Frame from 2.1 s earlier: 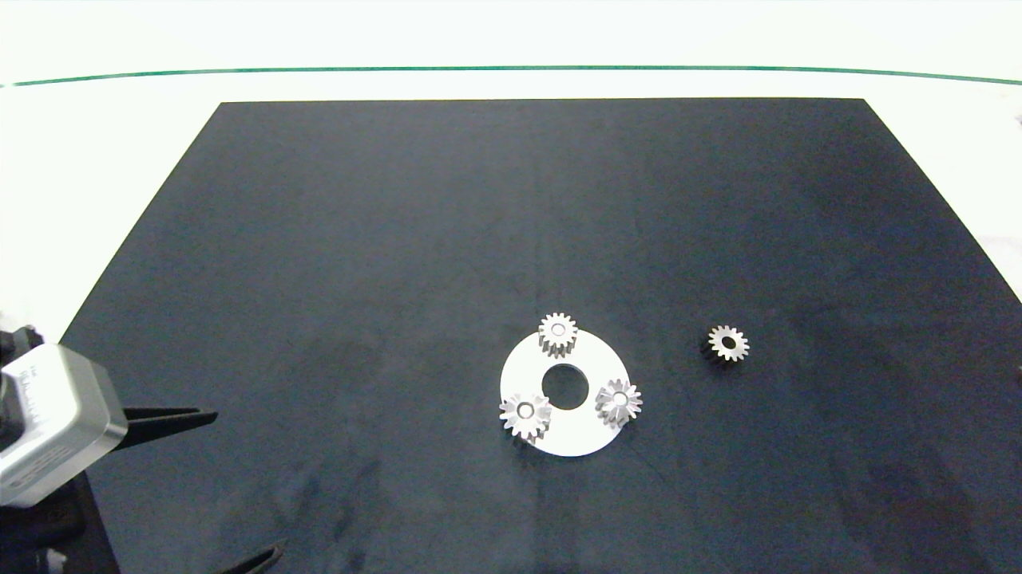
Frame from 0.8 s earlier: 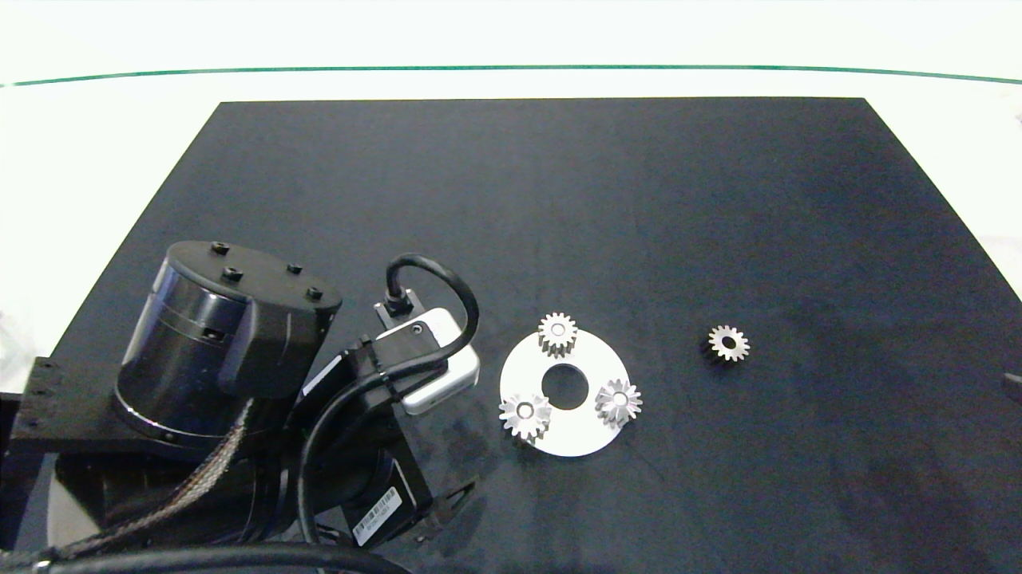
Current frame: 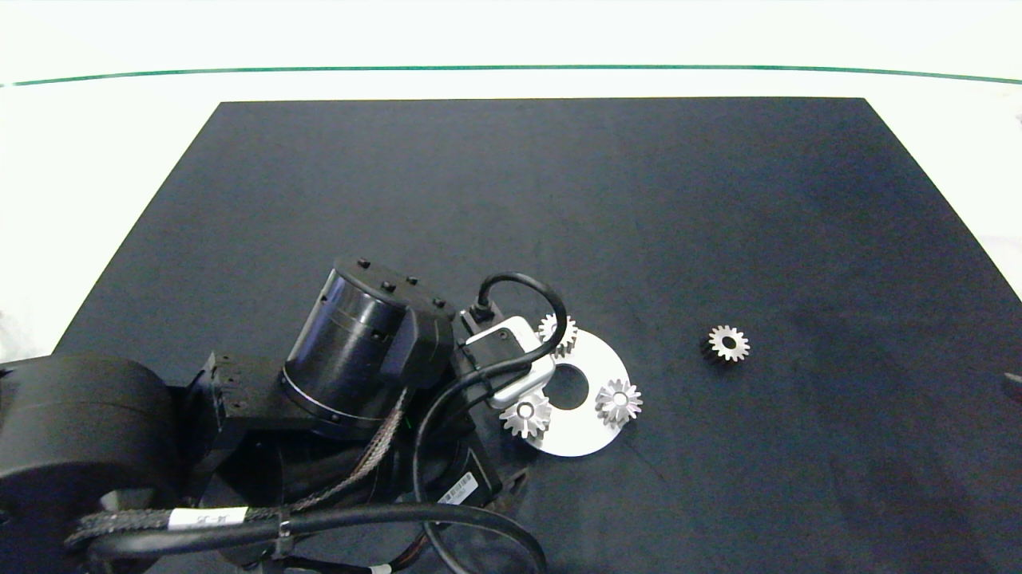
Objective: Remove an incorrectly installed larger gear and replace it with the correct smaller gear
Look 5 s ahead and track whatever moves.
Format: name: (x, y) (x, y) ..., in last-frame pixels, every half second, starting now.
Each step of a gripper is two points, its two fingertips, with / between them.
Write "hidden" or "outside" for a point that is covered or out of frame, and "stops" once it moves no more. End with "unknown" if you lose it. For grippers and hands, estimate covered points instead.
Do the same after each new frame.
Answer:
robot's left gripper: (470, 374)/(524, 475) (494, 368)/(548, 462) (502, 372)/(554, 463) (505, 376)/(555, 464) (511, 381)/(553, 454) (515, 390)/(548, 449) (519, 398)/(544, 443) (522, 405)/(540, 437) stops

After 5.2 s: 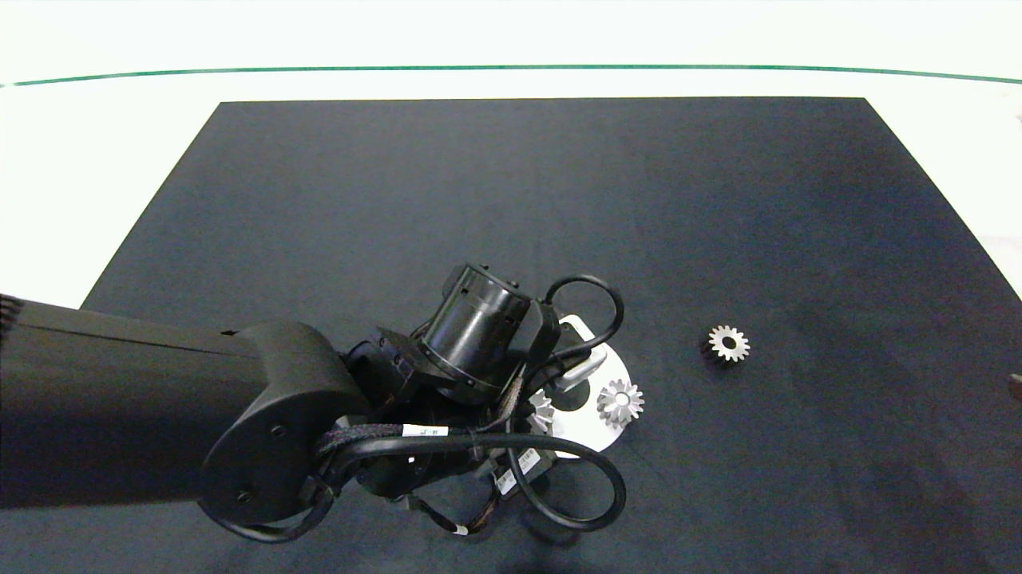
robot's left gripper: (526, 407)/(538, 426) (528, 406)/(540, 426) (527, 409)/(539, 429) (526, 413)/(538, 432) (520, 418)/(532, 438) (520, 419)/(532, 439) (524, 422)/(536, 443) (527, 429)/(535, 443) (530, 433)/(533, 438) (526, 427)/(529, 433) (519, 425)/(523, 430)

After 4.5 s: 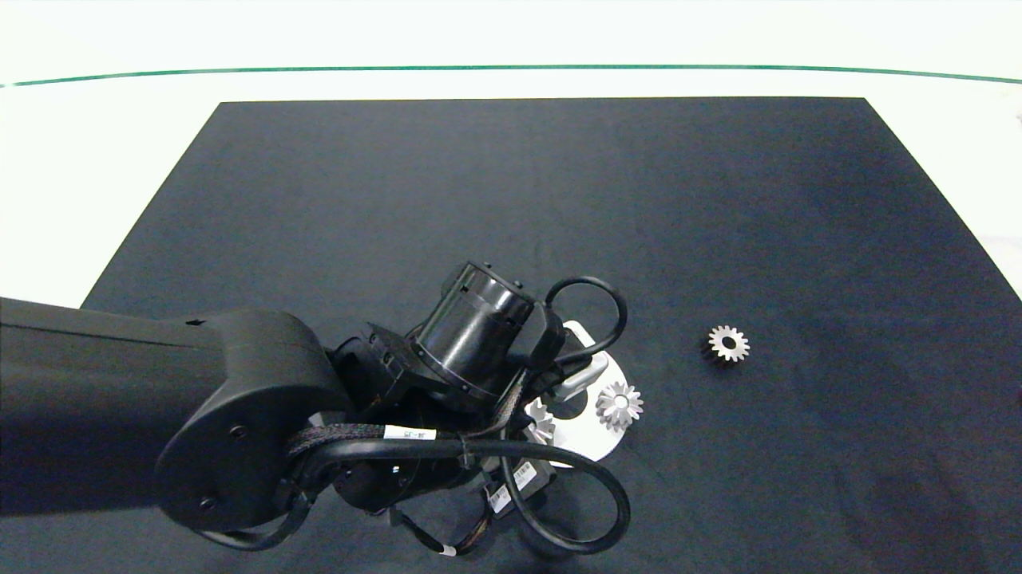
robot's left gripper: (526, 427)/(529, 433) (522, 422)/(525, 428) (508, 426)/(512, 432) (509, 424)/(512, 430) (510, 424)/(513, 430) (520, 411)/(524, 416) (483, 380)/(539, 479) (491, 393)/(559, 488) (497, 398)/(569, 487) (513, 390)/(584, 472) (501, 384)/(568, 462)

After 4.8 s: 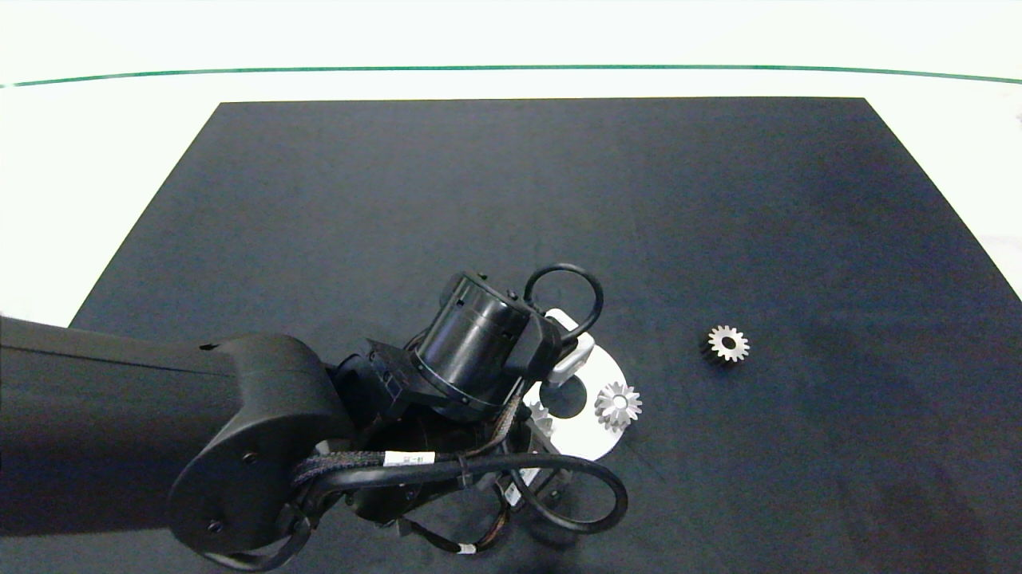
larger silver gear: (527, 424) (527, 424) (527, 424) (527, 424) (524, 417) (525, 420) (527, 424) (527, 422) (531, 416) (511, 397) (449, 367)
robot's left gripper: (502, 388)/(570, 467) (499, 391)/(563, 468) (499, 391)/(551, 456) (502, 398)/(544, 450) (511, 401)/(544, 441) (521, 412)/(544, 441) (524, 421)/(538, 439) (525, 418)/(540, 436) (530, 413)/(545, 431) (523, 399)/(539, 417) (456, 363)/(472, 378)

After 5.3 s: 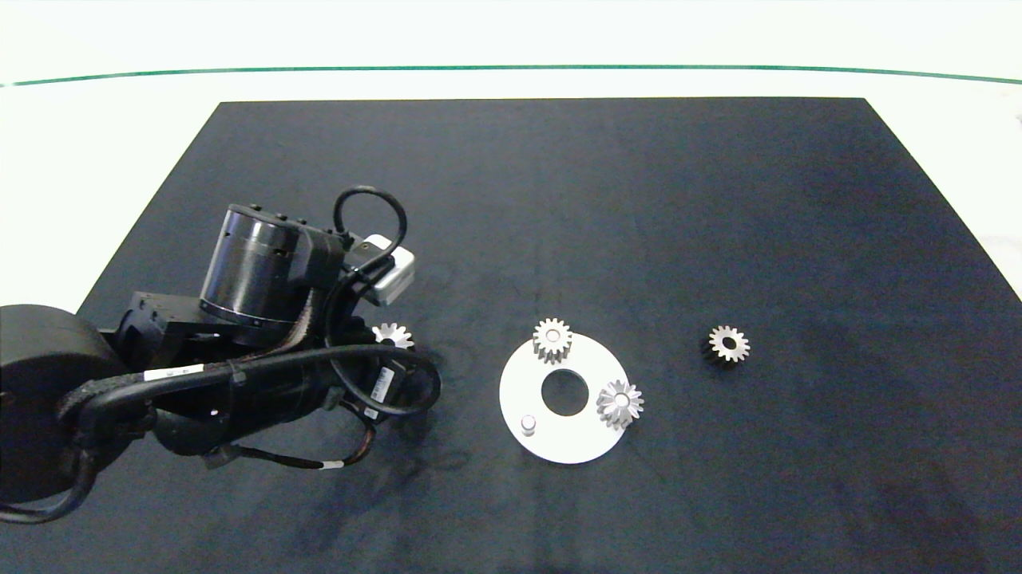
larger silver gear: (390, 346) (352, 355) (353, 365) (357, 374) stops
robot's left gripper: (392, 345)/(408, 357) (353, 353)/(369, 363) (356, 360)/(373, 369) (357, 374)/(374, 384) (331, 357)/(403, 402) (302, 336)/(381, 379) (162, 303)/(269, 330) outside/(127, 301) outside/(44, 301) outside/(26, 299) outside/(24, 304)
robot's right gripper: outside outside outside outside outside (1004, 416)/outside (920, 394)/outside (818, 362)/(903, 333) (739, 360)/(810, 326) (709, 361)/(776, 325) (693, 357)/(755, 321)

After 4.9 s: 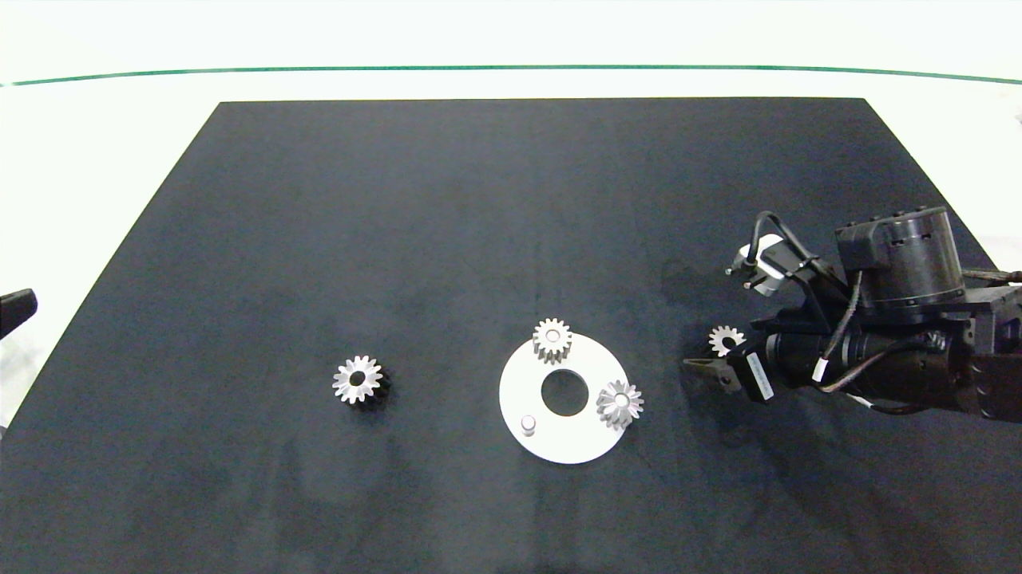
smaller silver gear: (728, 344) (728, 344) (727, 344) (727, 344) (727, 344) (729, 338) (704, 331) (653, 326) (610, 336) (577, 367) (544, 398)
robot's left gripper: outside/(24, 303) outside/(22, 310) outside/(19, 310) outside/(19, 311) outside/(19, 311) outside/(20, 311) outside/(25, 316) outside/(17, 318) outside outside outside
robot's right gripper: (694, 357)/(757, 321) (693, 352)/(746, 322) (698, 351)/(740, 327) (705, 349)/(737, 330) (710, 348)/(732, 335) (714, 346)/(727, 339) (708, 305)/(721, 297) (645, 306)/(659, 294) (564, 346)/(578, 330) (524, 412)/(538, 395) (527, 413)/(540, 396)

